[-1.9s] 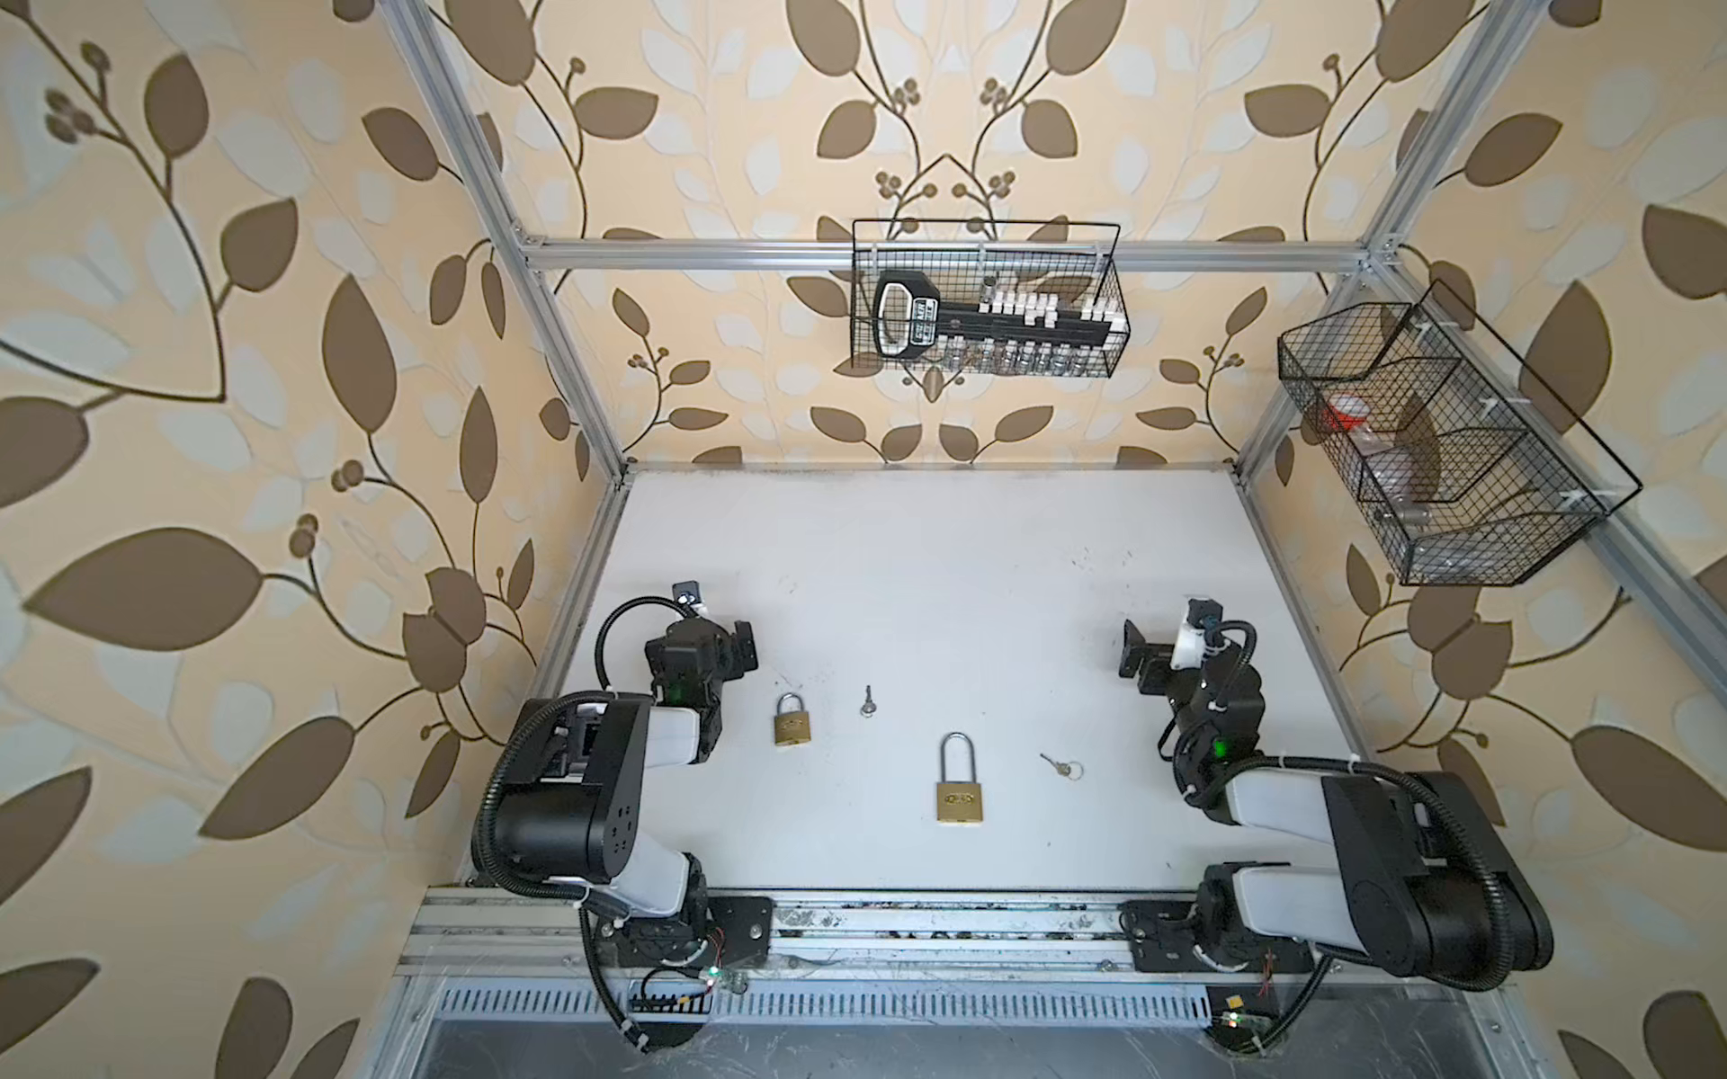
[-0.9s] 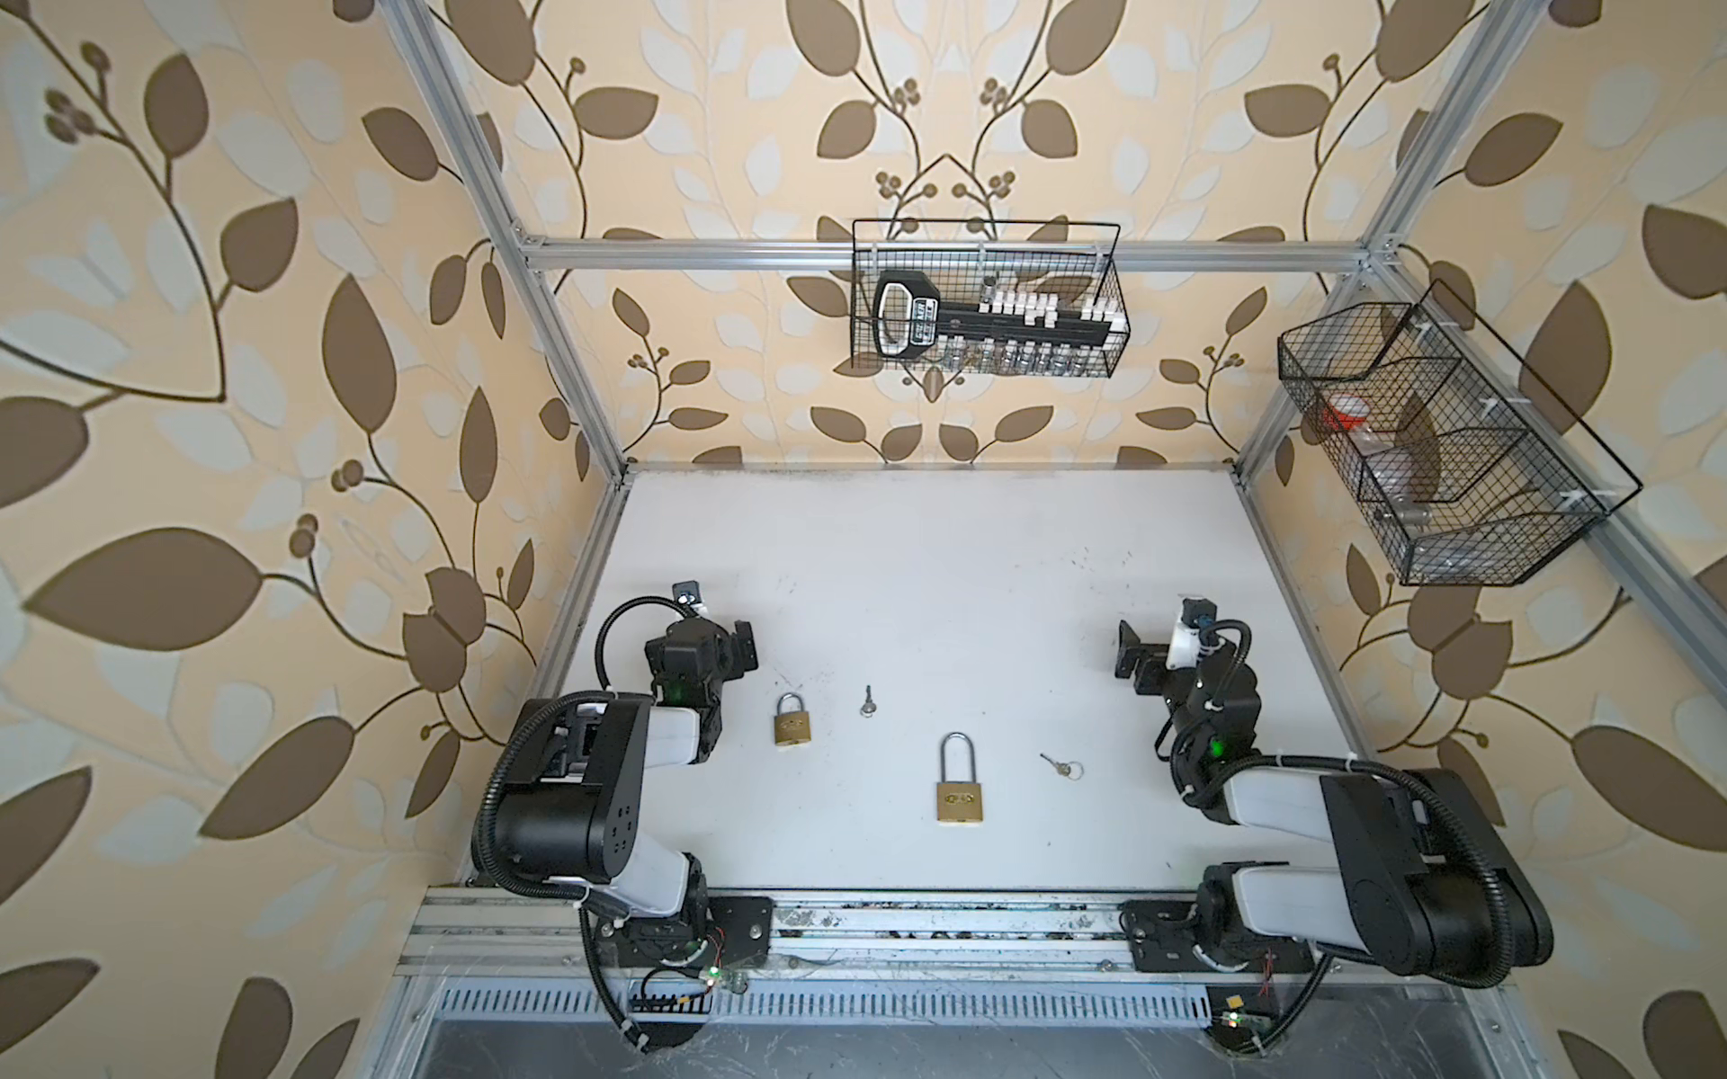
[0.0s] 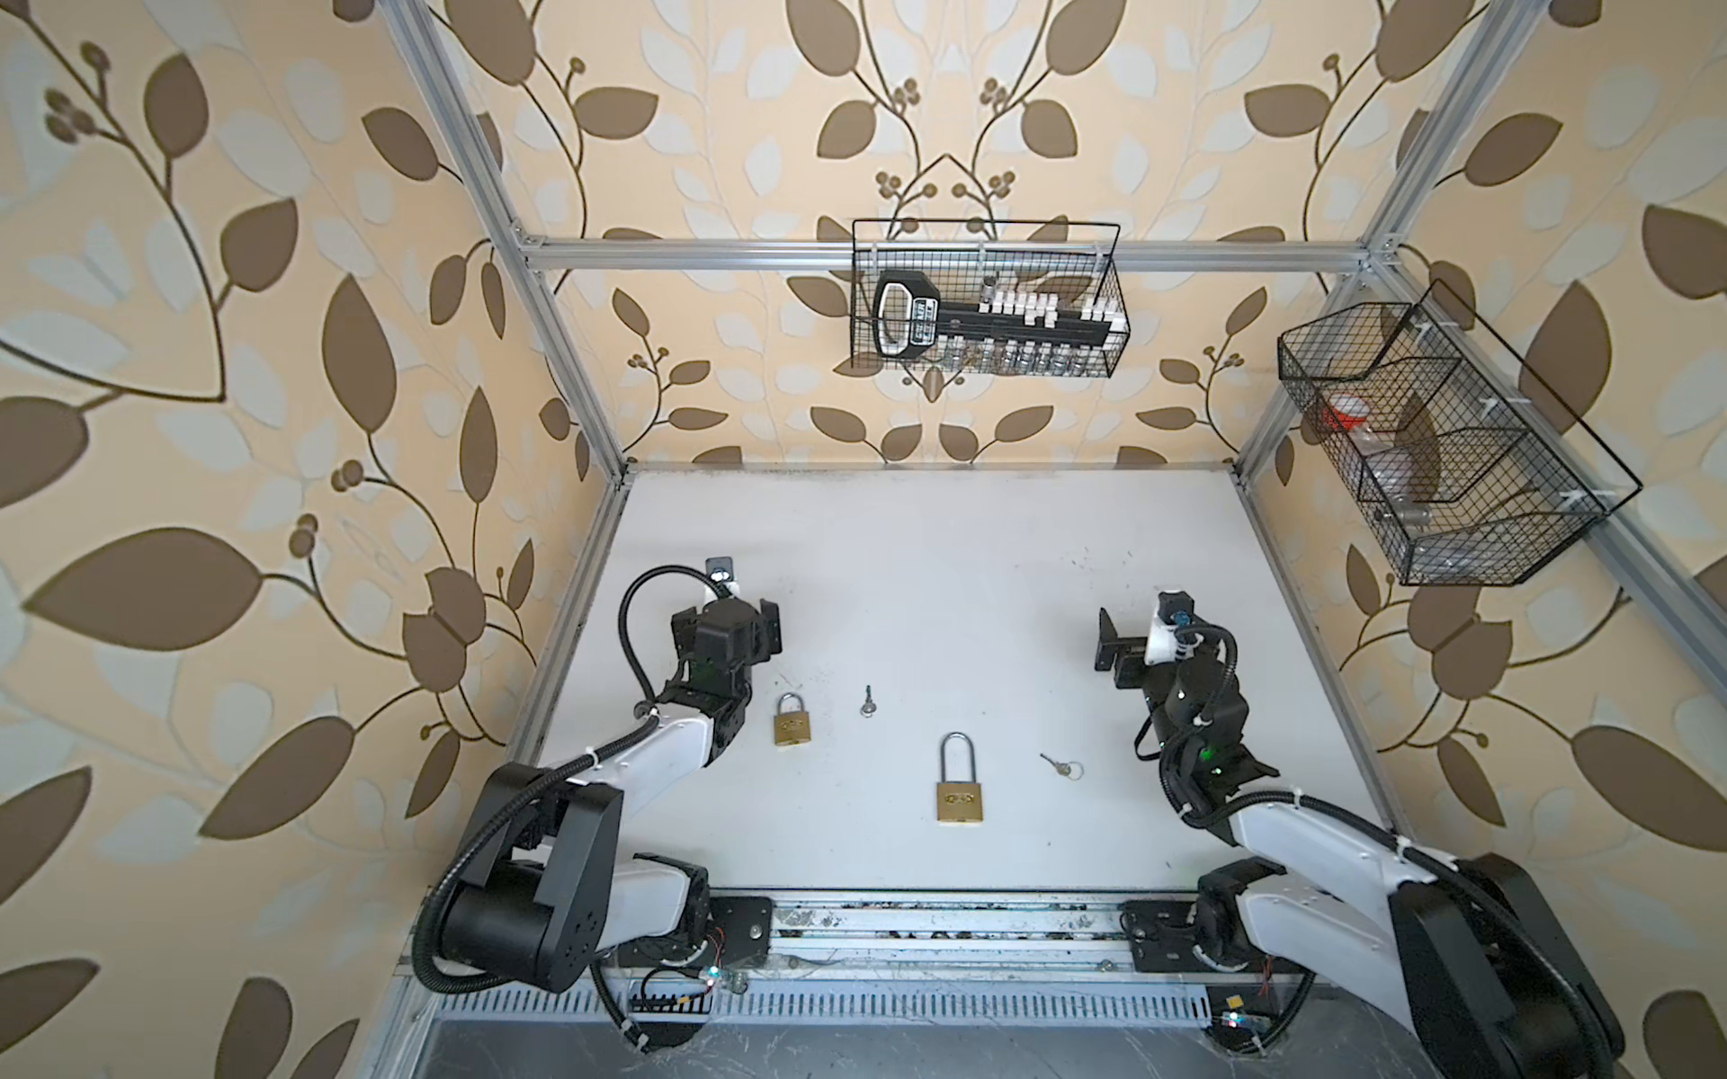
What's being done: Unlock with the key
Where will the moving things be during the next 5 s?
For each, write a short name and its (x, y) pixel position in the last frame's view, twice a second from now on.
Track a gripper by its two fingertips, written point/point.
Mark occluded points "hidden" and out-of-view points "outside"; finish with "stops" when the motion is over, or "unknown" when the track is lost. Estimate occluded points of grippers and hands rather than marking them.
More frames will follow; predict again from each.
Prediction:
silver key with ring: (1061, 766) (1061, 766) (1061, 766) (1061, 766) (1061, 766) (1061, 766) (1061, 766) (1061, 766) (1055, 753) (1033, 704) (1015, 691)
robot's left gripper: (697, 611)/(761, 605) (844, 626)/(890, 627) (896, 655)/(935, 666) (914, 660)/(952, 681) (912, 659)/(951, 681) (911, 656)/(951, 680) (911, 656)/(952, 680) (910, 656)/(952, 680) (909, 658)/(951, 680) (902, 655)/(950, 657) (938, 700)/(963, 659)
robot's right gripper: (1106, 611)/(1179, 608) (1049, 624)/(1103, 613) (1068, 685)/(1112, 688) (1071, 727)/(1110, 734) (1060, 742)/(1093, 746) (1056, 756)/(1089, 758) (1058, 769)/(1081, 771) (1066, 772)/(1073, 772) (1060, 751)/(1061, 751) (1034, 699)/(1036, 698) (1017, 684)/(1018, 684)

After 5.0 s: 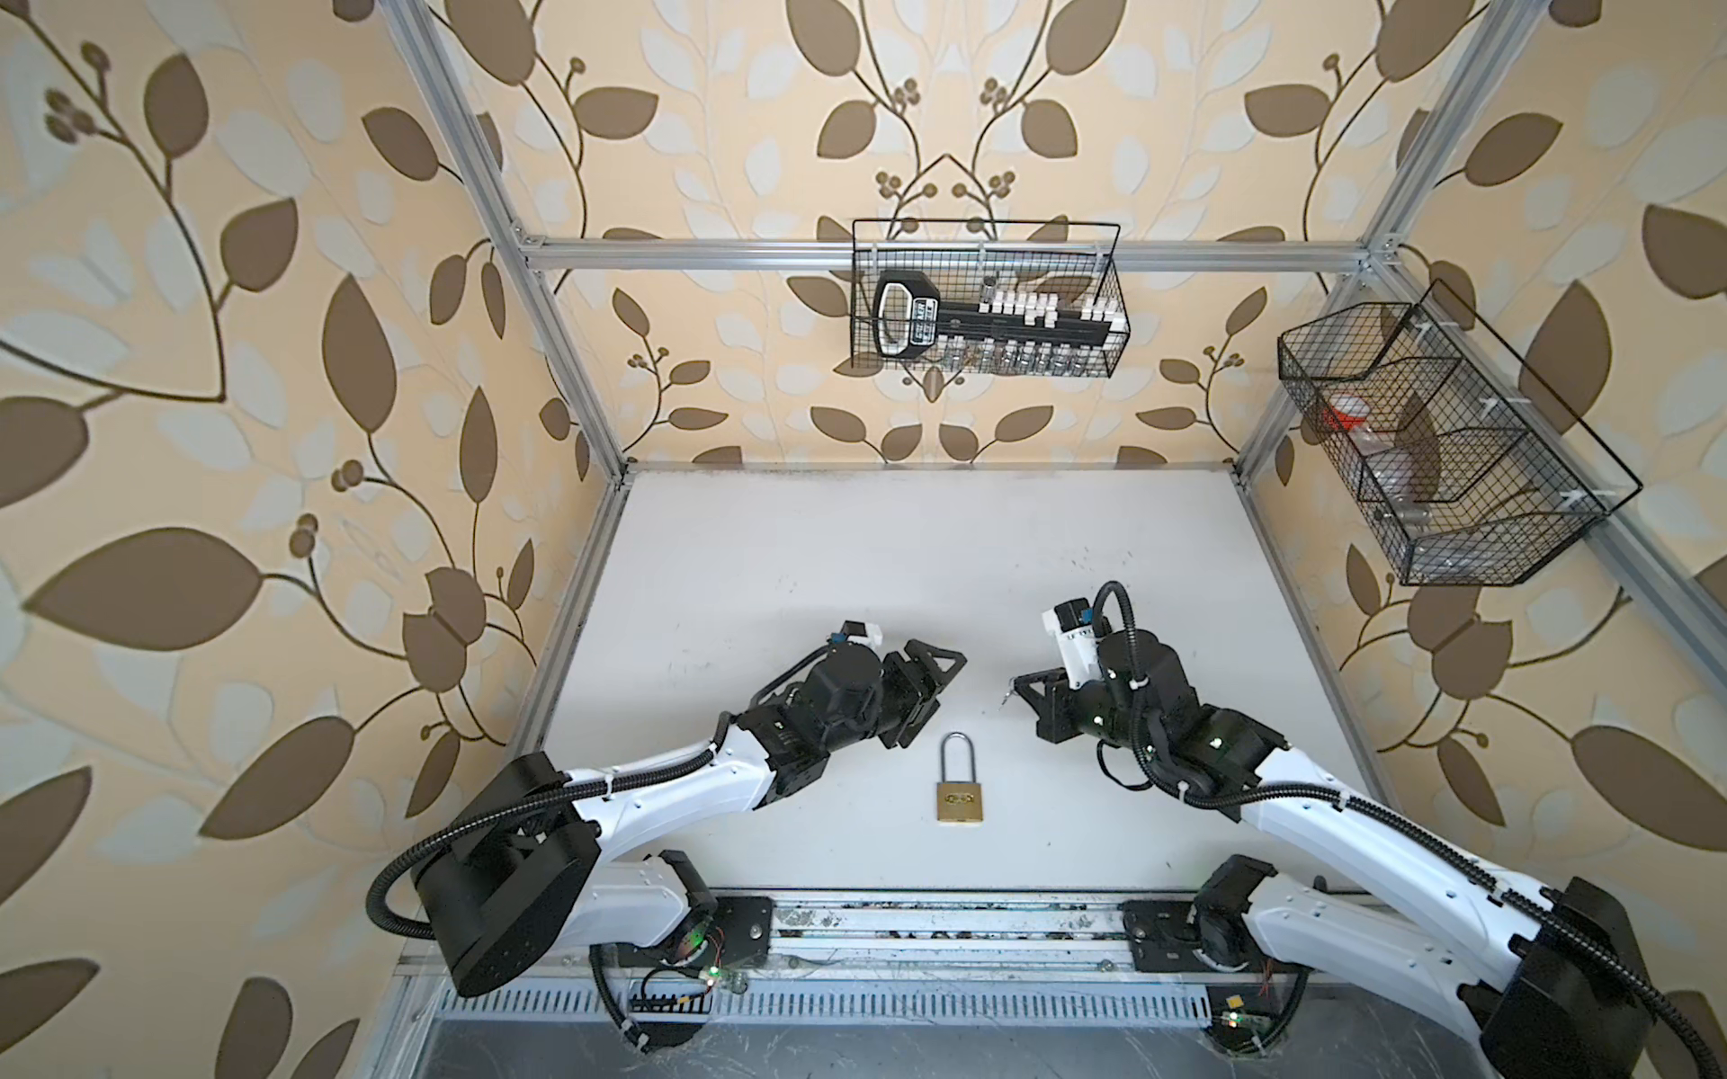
silver key with ring: (1015, 691) (1001, 664) (983, 669) (972, 674) (980, 672) (984, 672) (985, 670) (971, 661) (917, 634) (893, 677) (920, 677)
robot's left gripper: (938, 700)/(963, 659) (969, 707)/(988, 657) (980, 694)/(991, 641) (985, 679)/(990, 635) (980, 672)/(983, 642) (979, 661)/(980, 644) (972, 653)/(972, 650) (955, 637)/(955, 635) (907, 604)/(908, 603) (893, 644)/(895, 645) (922, 647)/(924, 648)
robot's right gripper: (1017, 684)/(1018, 684) (1002, 660)/(1003, 660) (985, 666)/(986, 665) (976, 670)/(977, 670) (987, 669)/(989, 668) (990, 672)/(991, 671) (997, 668)/(999, 668) (996, 672)/(1009, 667) (1009, 645)/(1037, 638) (991, 672)/(1010, 656) (945, 717)/(955, 695)

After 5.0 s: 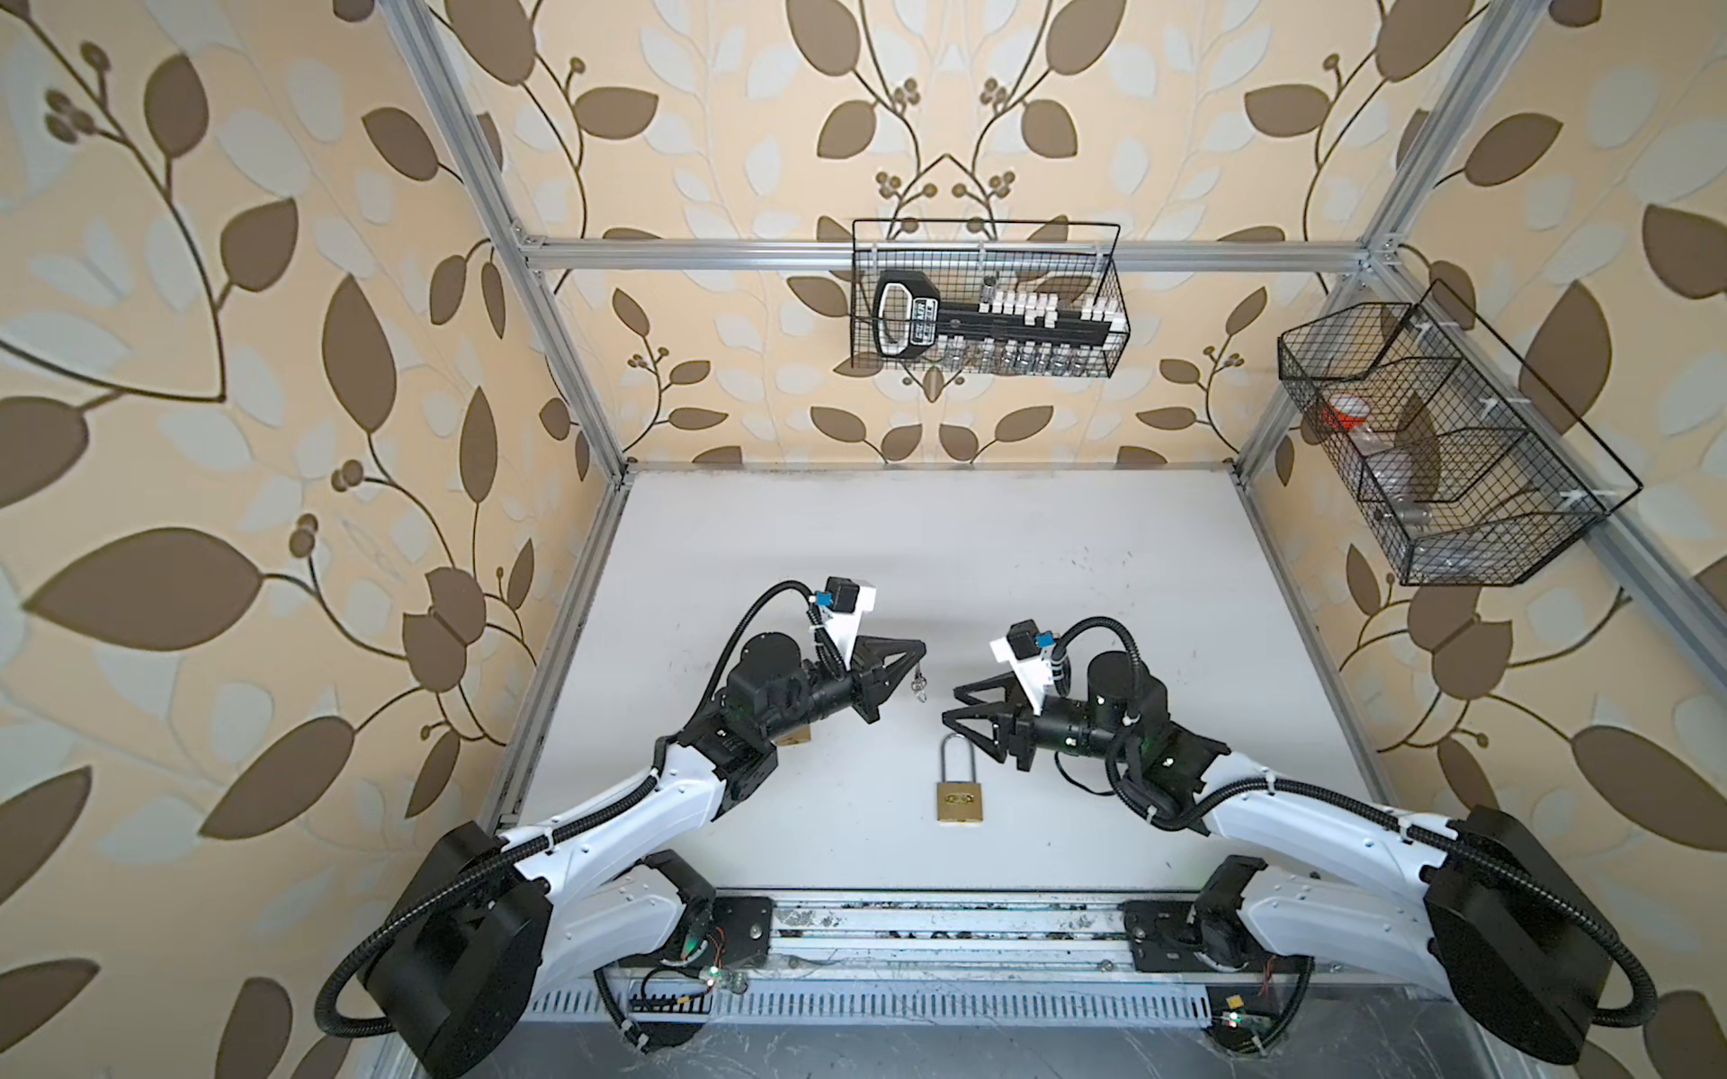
silver key with ring: (920, 677) (929, 684) (937, 692) (937, 689) (949, 676) (964, 662) (990, 645) (1050, 663) (1074, 684) stops
robot's left gripper: (922, 647)/(924, 648) (943, 667)/(944, 668) (945, 667)/(946, 668) (942, 662)/(943, 663) (942, 660)/(943, 661) (915, 650)/(945, 669) (883, 637)/(926, 653) (877, 678)/(929, 680) (900, 782)/(961, 796) (928, 779)/(987, 790) (927, 789)/(979, 795)
robot's right gripper: (945, 717)/(955, 695) (937, 709)/(944, 695) (930, 707)/(935, 698) (932, 705)/(937, 695) (935, 700)/(936, 699) (951, 682)/(952, 681) (984, 657)/(984, 656) (1053, 667)/(1054, 667) (1073, 702)/(1075, 702) stops

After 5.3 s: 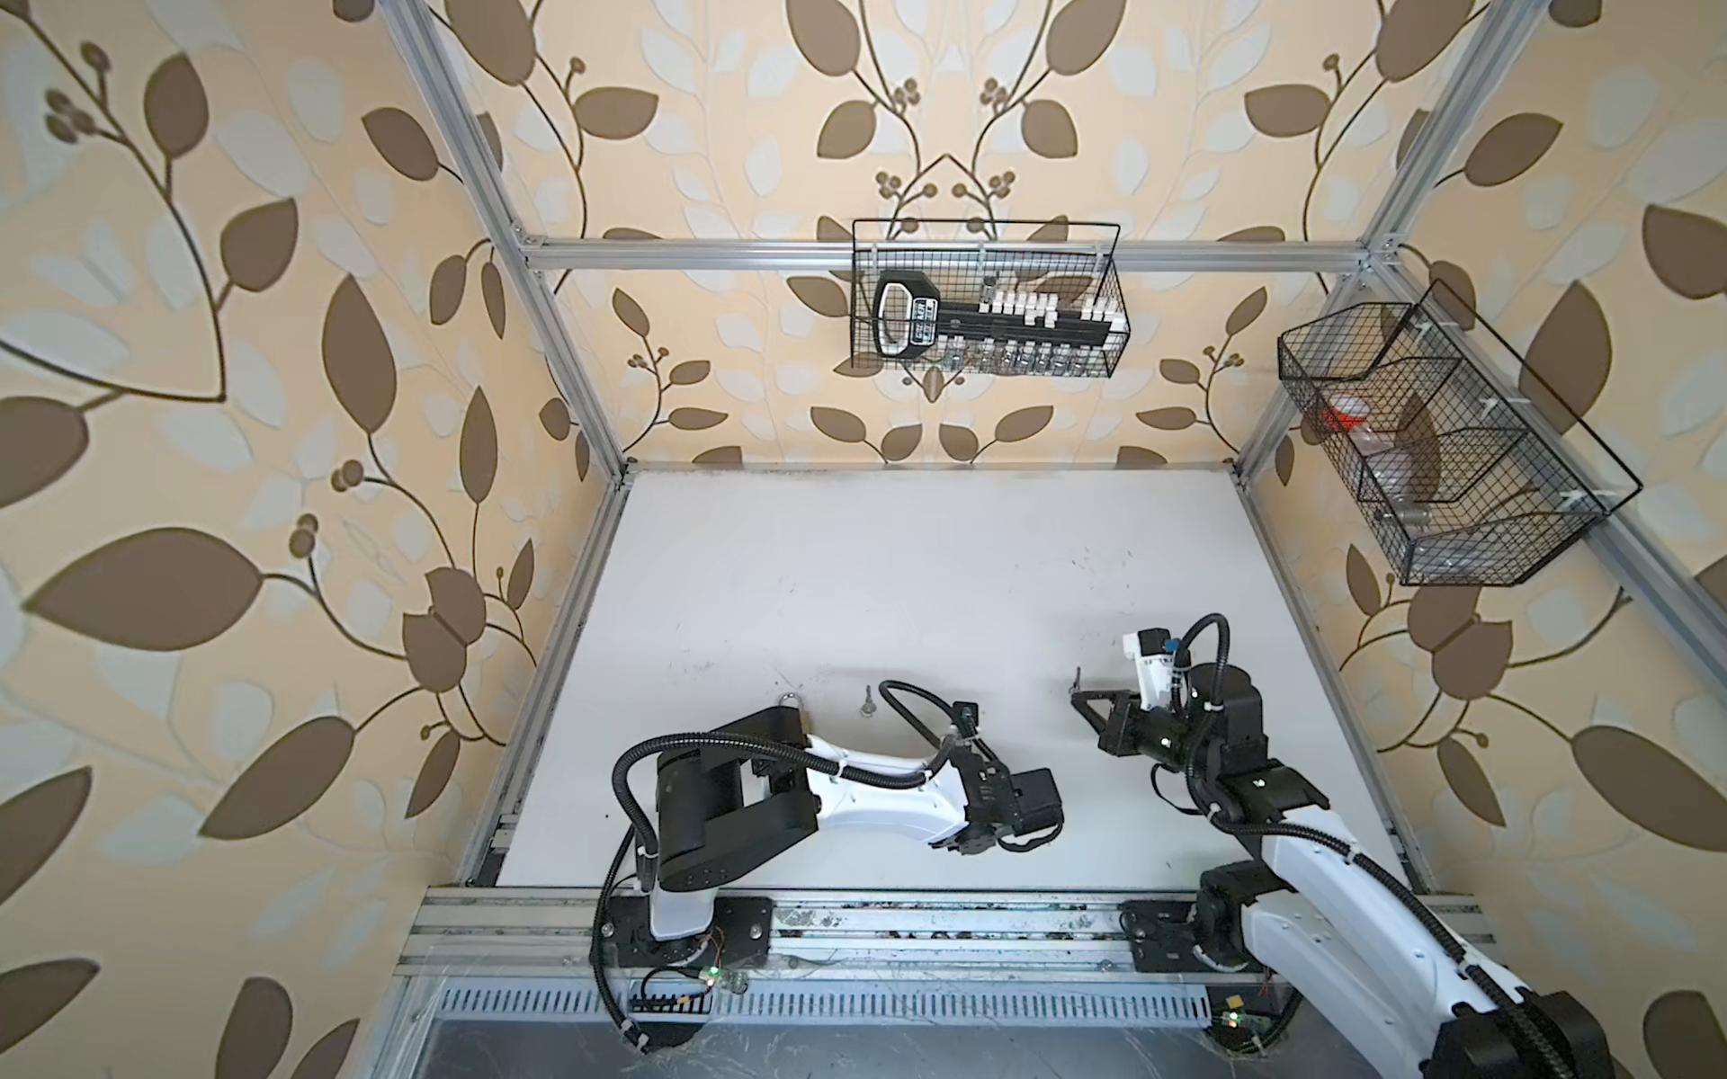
silver key with ring: (1077, 685) (1077, 685) (1077, 685) (1077, 685) (1077, 685) (1068, 660) (1052, 618) (1016, 638) (980, 662) (953, 674) (924, 682)
large brass padlock with long shackle: hidden hidden hidden hidden hidden hidden (904, 620) (902, 638) (912, 626) (869, 623) (891, 635)
robot's left gripper: (932, 790)/(975, 794) (919, 762)/(959, 765) (921, 757)/(967, 760) (920, 759)/(965, 760) (922, 757)/(960, 759) (904, 695)/(942, 697) (882, 631)/(921, 634) (900, 656)/(934, 667) (898, 629)/(931, 632) (864, 636)/(892, 622) (893, 650)/(918, 639)
robot's right gripper: (1074, 699)/(1075, 699) (1074, 699)/(1075, 699) (1074, 699)/(1075, 699) (1072, 700)/(1073, 700) (1072, 700)/(1073, 700) (1071, 698)/(1072, 698) (1049, 629)/(1050, 629) (1020, 649)/(1021, 649) (981, 673)/(982, 673) (954, 686)/(955, 686) (930, 696)/(931, 695)

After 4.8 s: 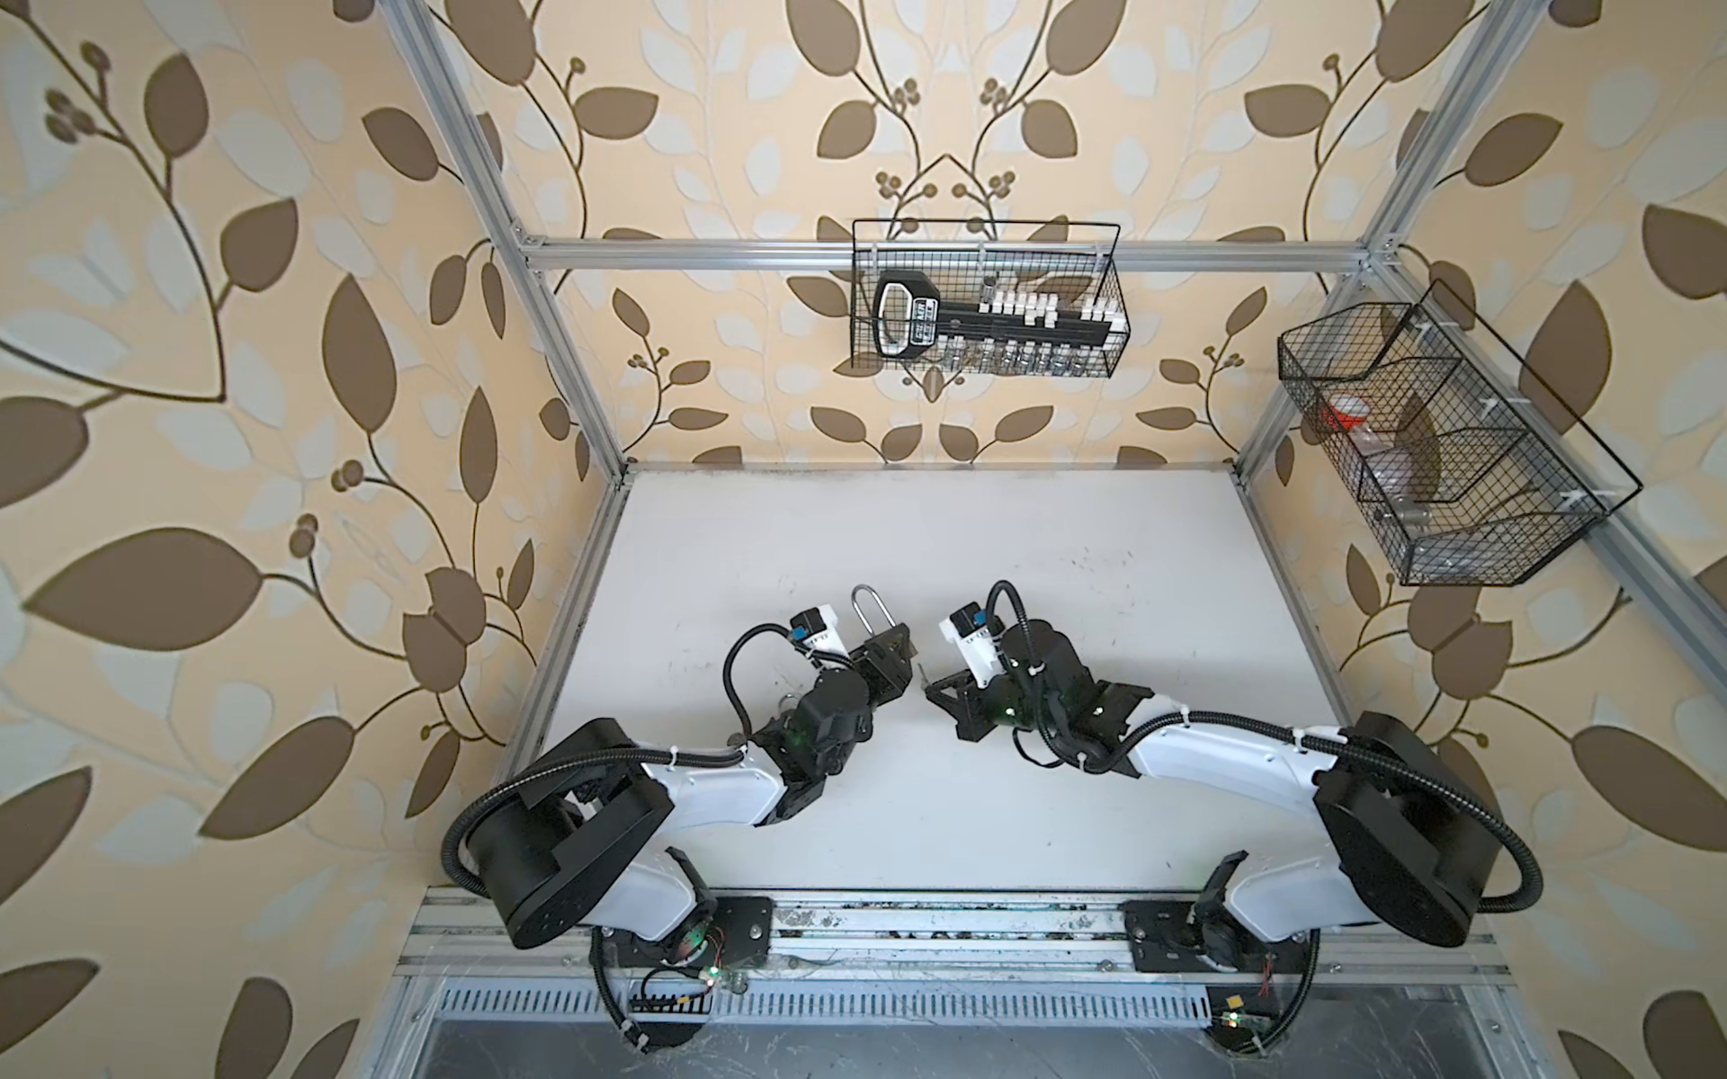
silver key with ring: (923, 680) (925, 685) (926, 684) (928, 683) (925, 686) (925, 688) (934, 685) (944, 688) (956, 686) (971, 685) (977, 687)
large brass padlock with long shackle: (882, 631) (901, 639) (898, 639) (892, 637) (897, 640) (901, 642) (907, 642) (917, 642) (929, 640) (942, 641) (947, 643)
robot's left gripper: (878, 643)/(904, 629) (898, 648)/(923, 637) (896, 646)/(922, 637) (886, 644)/(913, 635) (890, 646)/(917, 637) (894, 653)/(922, 645) (901, 651)/(929, 645) (910, 650)/(939, 645) (924, 645)/(953, 642) (937, 649)/(966, 646) (943, 651)/(974, 648)
robot's right gripper: (929, 692)/(930, 691) (929, 697)/(930, 696) (930, 696)/(932, 696) (935, 694)/(936, 694) (930, 701)/(931, 700) (930, 701)/(931, 700) (935, 695)/(936, 694) (943, 696)/(944, 696) (958, 690)/(959, 690) (972, 692)/(974, 691) (976, 697)/(977, 697)

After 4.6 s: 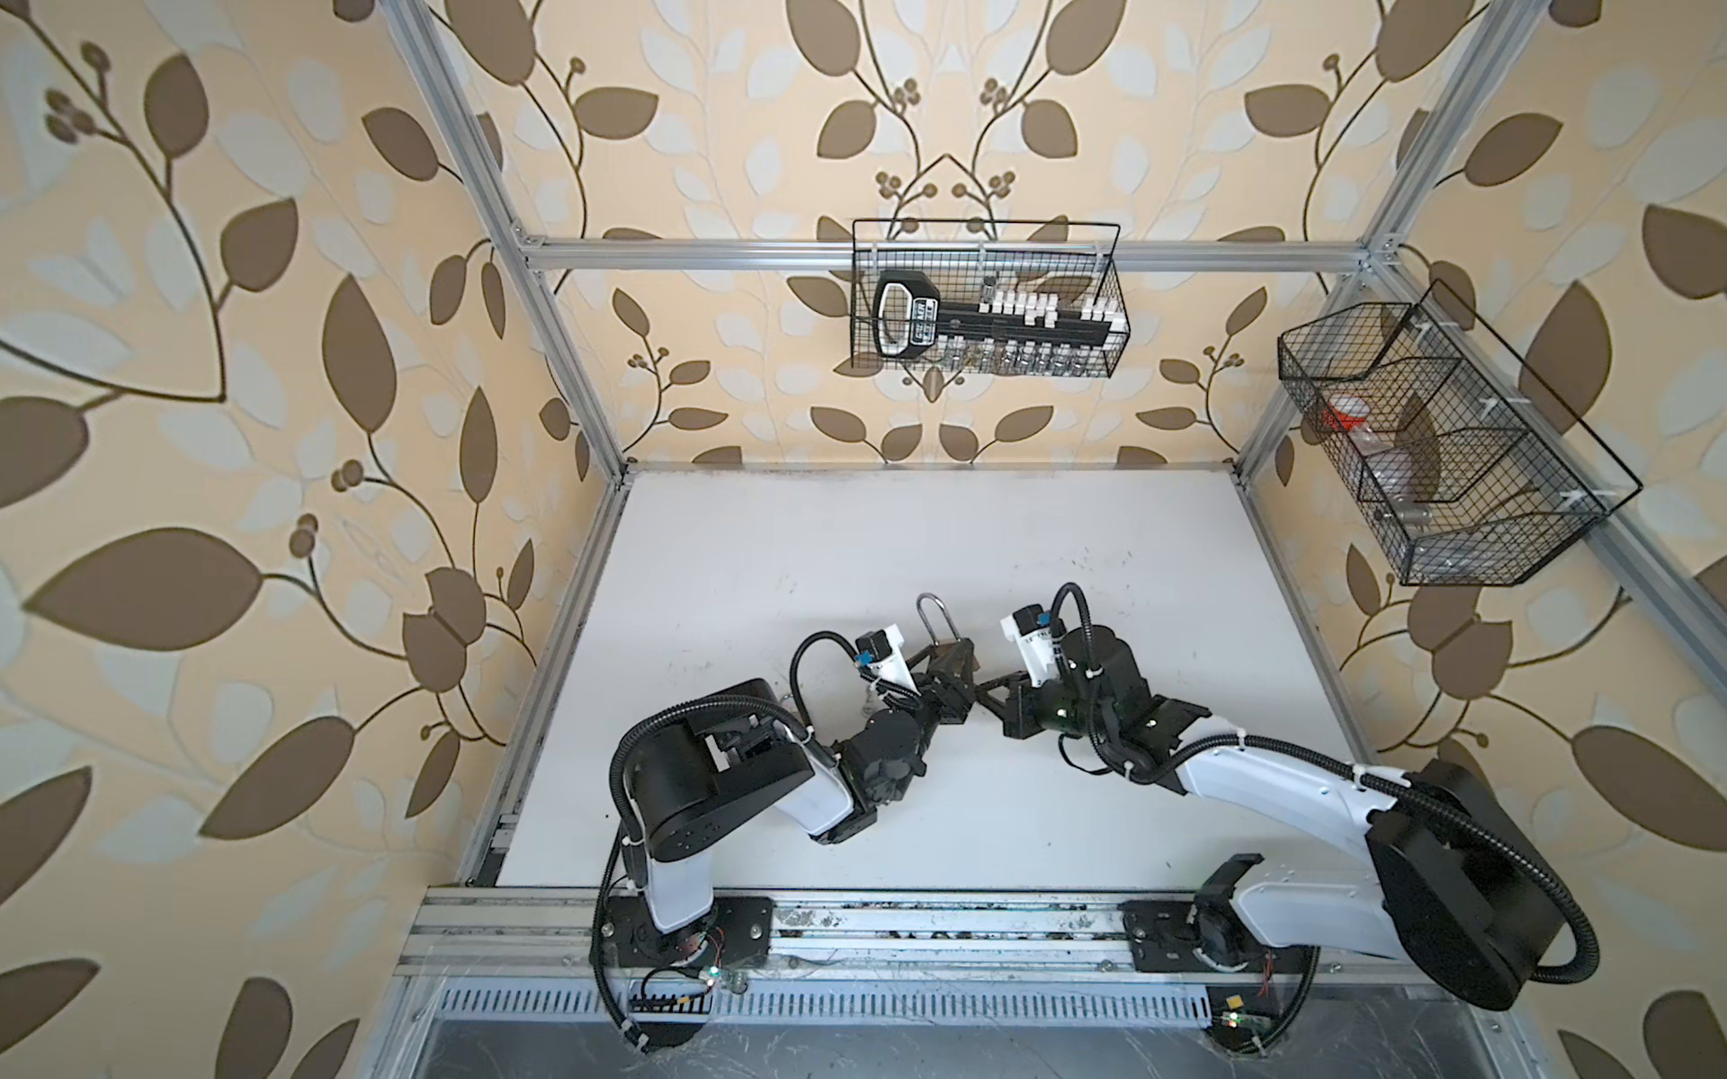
large brass padlock with long shackle: (944, 642) (948, 643) (951, 644) (956, 642) (961, 641) (968, 639) (977, 639) (980, 640) (975, 645) (969, 653) (964, 661)
robot's left gripper: (940, 649)/(969, 646) (943, 652)/(973, 649) (946, 653)/(977, 649) (949, 652)/(980, 645) (953, 651)/(984, 644) (958, 649)/(990, 643) (966, 651)/(999, 646) (974, 651)/(1006, 647) (971, 654)/(1003, 651) (976, 656)/(1007, 653) (944, 677)/(978, 675)
robot's right gripper: (976, 691)/(977, 690) (978, 696)/(978, 696) (984, 694)/(984, 693) (989, 689)/(990, 688) (991, 688)/(993, 688) (994, 688)/(995, 687) (1004, 688)/(1004, 687) (1012, 687)/(1013, 686) (1000, 688)/(1001, 688) (1005, 680)/(1006, 679) (1023, 641)/(1043, 637)

